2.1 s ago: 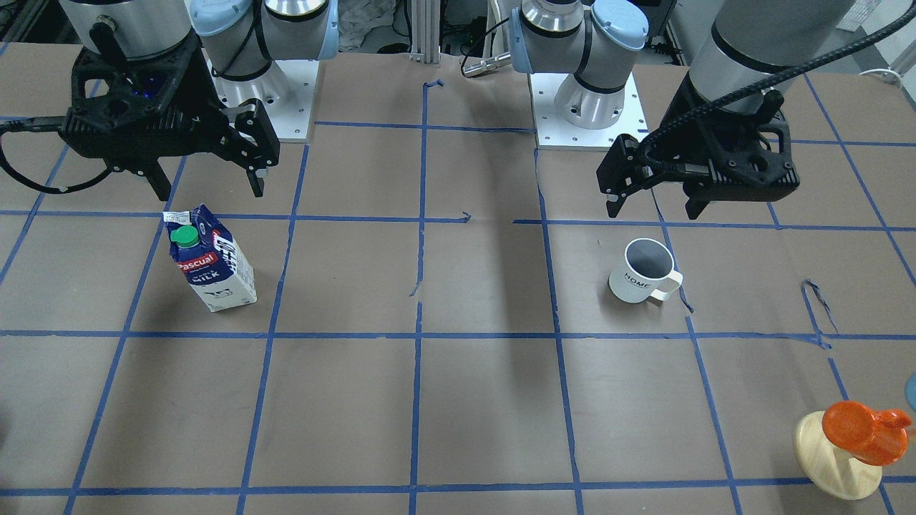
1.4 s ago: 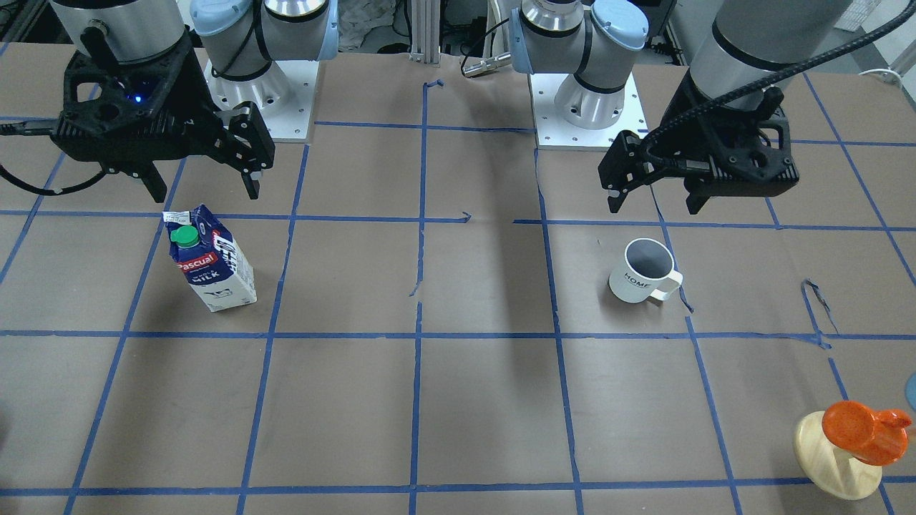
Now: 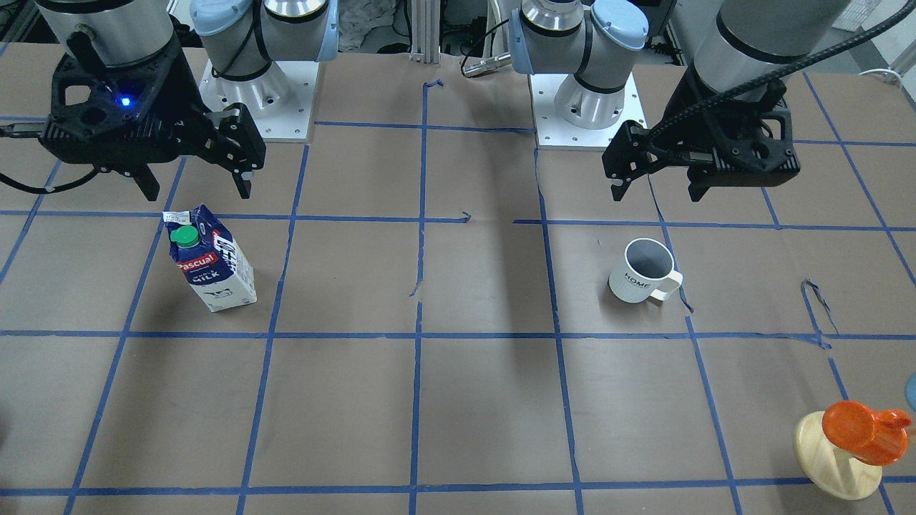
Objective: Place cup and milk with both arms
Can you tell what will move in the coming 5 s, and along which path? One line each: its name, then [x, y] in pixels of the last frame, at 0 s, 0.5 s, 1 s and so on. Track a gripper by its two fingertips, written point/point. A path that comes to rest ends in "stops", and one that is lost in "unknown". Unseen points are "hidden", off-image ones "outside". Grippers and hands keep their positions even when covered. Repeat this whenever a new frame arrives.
white mug: [644, 270] [644, 270] [644, 270] [644, 270] [644, 270] [644, 270] [644, 270] [651, 287] [606, 310] [545, 334] [483, 357]
robot's left gripper: [688, 196]/[618, 197] [714, 211]/[648, 217] [742, 225]/[687, 239] [712, 238]/[666, 252] [695, 239]/[653, 253] [682, 245]/[642, 259] [664, 261]/[648, 267] [664, 274]/[662, 274] [646, 303]/[644, 304] [581, 322]/[579, 323] [501, 338]/[499, 339]
robot's right gripper: [244, 193]/[160, 194] [244, 193]/[160, 194] [245, 194]/[161, 196] [245, 195]/[162, 196] [242, 198]/[160, 200] [235, 201]/[154, 203] [223, 207]/[147, 213] [220, 204]/[144, 209] stops

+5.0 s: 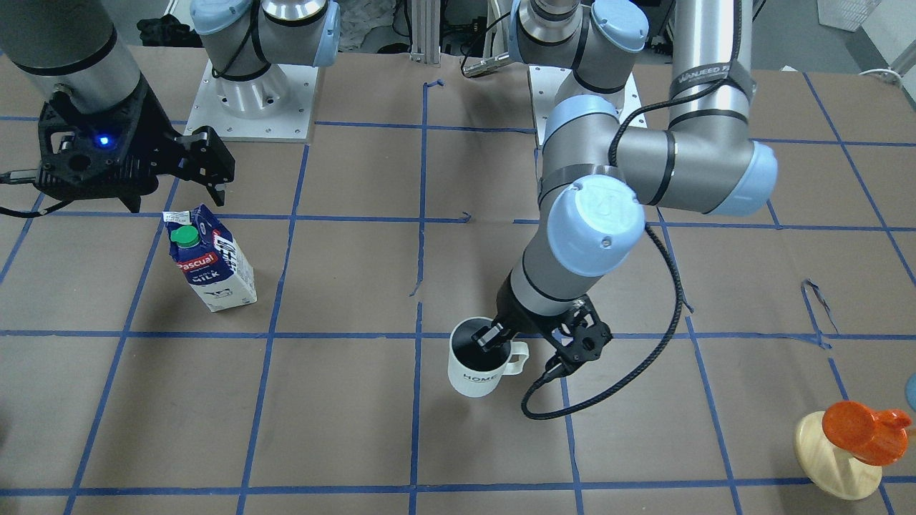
white mug: [482, 358] [455, 361] [428, 364] stops
blue and white milk carton: [212, 260] [212, 260] [212, 260] [212, 260] [212, 260] [212, 260] [211, 261] [208, 267] [240, 319] [288, 344] [343, 355]
robot's left gripper: [500, 338]/[498, 339] [448, 335]/[447, 336] [438, 343]/[435, 346] [467, 328]/[429, 353] [555, 305]/[495, 321] [642, 277]/[577, 287] [685, 249]/[623, 263] [684, 228]/[623, 240] [689, 214]/[625, 223] [684, 212]/[620, 219] [675, 211]/[611, 217]
robot's right gripper: [218, 200]/[141, 206] [218, 200]/[141, 206] [219, 200]/[142, 205] [220, 200]/[143, 206] [216, 204]/[141, 211] [212, 226]/[148, 235] [226, 229]/[171, 237] [207, 238]/[183, 241] [224, 279]/[199, 282] [318, 321]/[294, 321] [350, 324]/[327, 324]

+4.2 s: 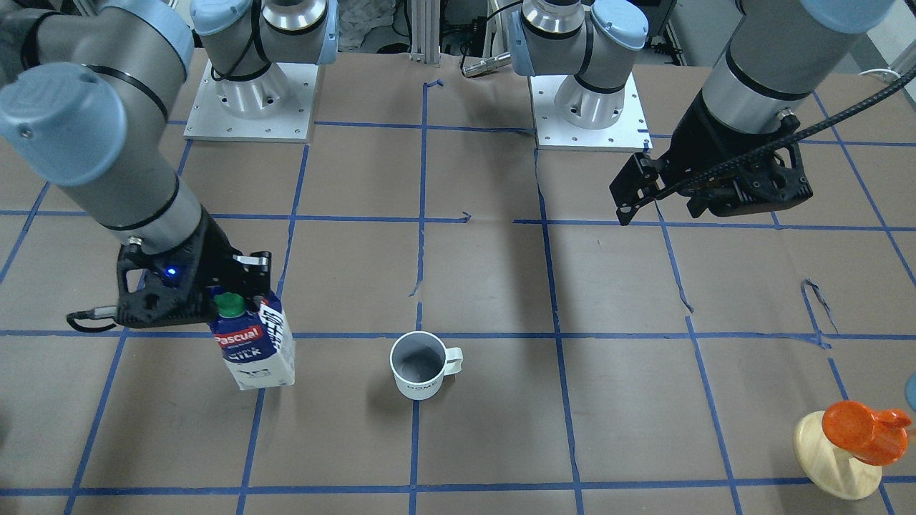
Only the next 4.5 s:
blue and white milk carton: [252, 338] [307, 348] [343, 354] stops
robot's right gripper: [257, 301]/[232, 304] [337, 324]/[313, 324] [354, 324]/[331, 325] [359, 314]/[308, 315] [312, 251]/[240, 248] [294, 205]/[218, 200] stops

